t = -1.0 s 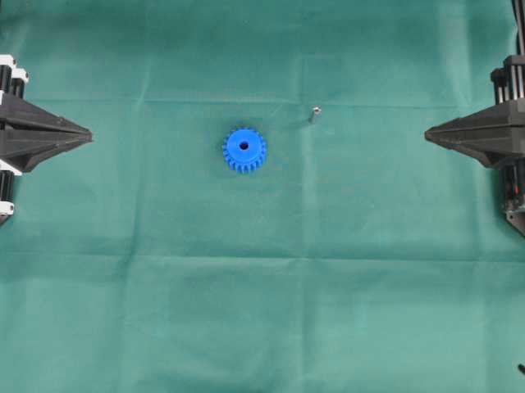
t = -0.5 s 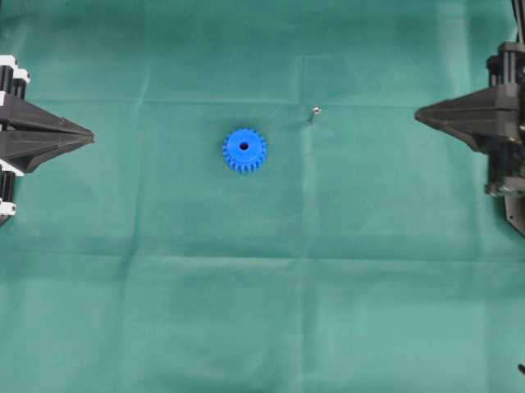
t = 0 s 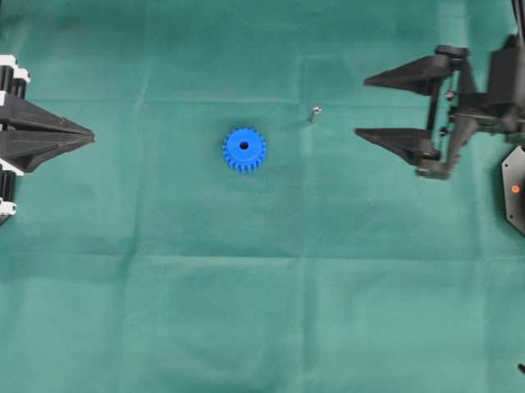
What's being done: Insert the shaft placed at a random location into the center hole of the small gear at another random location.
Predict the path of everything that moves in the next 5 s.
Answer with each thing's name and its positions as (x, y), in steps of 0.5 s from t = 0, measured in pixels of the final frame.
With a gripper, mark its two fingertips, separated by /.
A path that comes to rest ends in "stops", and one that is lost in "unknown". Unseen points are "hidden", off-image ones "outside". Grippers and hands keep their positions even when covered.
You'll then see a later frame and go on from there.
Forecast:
small metal shaft: (315, 115) (315, 115) (315, 115) (314, 115) (316, 111) (319, 105) (312, 108) (264, 131) (244, 138) stops
robot's right gripper: (351, 130)/(359, 80) (319, 127)/(331, 83) (306, 131)/(319, 92) (311, 114)/(313, 108) (311, 109)/(313, 102) (317, 101)/(319, 94) (309, 106)/(311, 99) (259, 129)/(260, 121) (234, 139)/(235, 131) stops

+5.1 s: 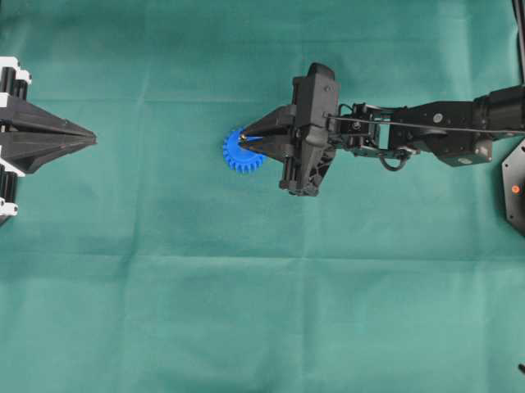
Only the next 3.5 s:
robot's right gripper: (237, 142)/(237, 135) (234, 144)/(235, 136) (235, 137)/(236, 129) (233, 137)/(234, 129) (236, 142)/(237, 135) (238, 146)/(239, 139) (238, 146)/(239, 139) (236, 165)/(241, 124)

